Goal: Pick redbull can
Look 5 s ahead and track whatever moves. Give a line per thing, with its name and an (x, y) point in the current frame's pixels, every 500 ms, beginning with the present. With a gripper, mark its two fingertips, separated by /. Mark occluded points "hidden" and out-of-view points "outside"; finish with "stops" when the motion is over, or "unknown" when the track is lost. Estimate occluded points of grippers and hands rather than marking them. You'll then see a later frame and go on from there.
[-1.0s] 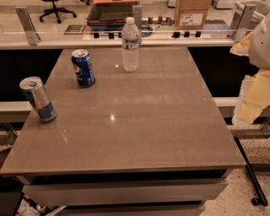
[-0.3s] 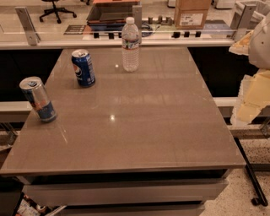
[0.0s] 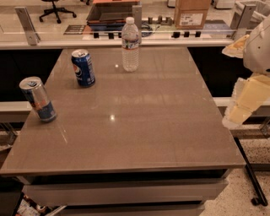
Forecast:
robot gripper: (223, 51)/(227, 125) (197, 56)/(197, 126) (174, 61)/(169, 128) (152, 67)/(141, 130) (130, 68)/(112, 130) (113, 67)/(89, 127) (99, 68)/(76, 126) (80, 70)/(58, 127) (62, 73)/(40, 128) (51, 77)/(30, 122) (43, 82)/(28, 116)

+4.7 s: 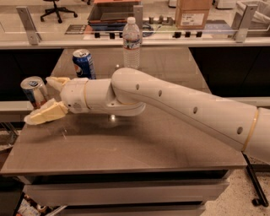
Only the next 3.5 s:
silver and blue Red Bull can: (39, 100) (38, 100) (37, 100) (36, 100) (32, 92) (23, 73) (15, 54) (9, 40)
robot gripper: (47, 79)/(27, 120) (42, 84)/(28, 114) (36, 89)/(29, 107) (34, 90)/(27, 108) (30, 82)/(22, 99) (21, 61)/(12, 80) (12, 40)/(4, 62) (6, 26)/(0, 50)

